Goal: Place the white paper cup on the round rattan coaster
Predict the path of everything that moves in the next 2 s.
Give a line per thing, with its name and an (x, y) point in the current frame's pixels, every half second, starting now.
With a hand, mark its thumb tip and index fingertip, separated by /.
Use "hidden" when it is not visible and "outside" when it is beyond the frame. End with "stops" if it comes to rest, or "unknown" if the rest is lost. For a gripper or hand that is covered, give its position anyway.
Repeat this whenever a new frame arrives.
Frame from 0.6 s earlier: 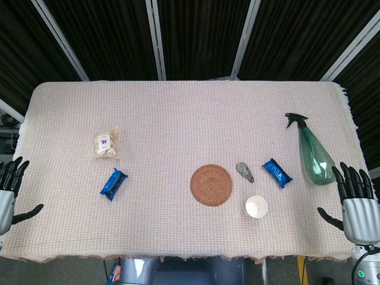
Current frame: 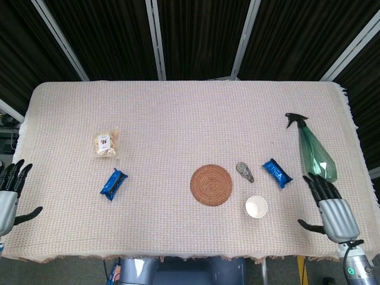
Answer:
white paper cup: (256, 207) (256, 207) (255, 208) (244, 199) (218, 187)
left robot hand: (42, 208)/(31, 164) (39, 206)/(27, 162) (38, 206)/(26, 163) (37, 206)/(24, 163) (35, 206)/(22, 162)
right robot hand: (299, 221)/(303, 176) (268, 223)/(256, 184) (259, 218)/(248, 192) (247, 208)/(238, 185) (223, 195)/(213, 172)

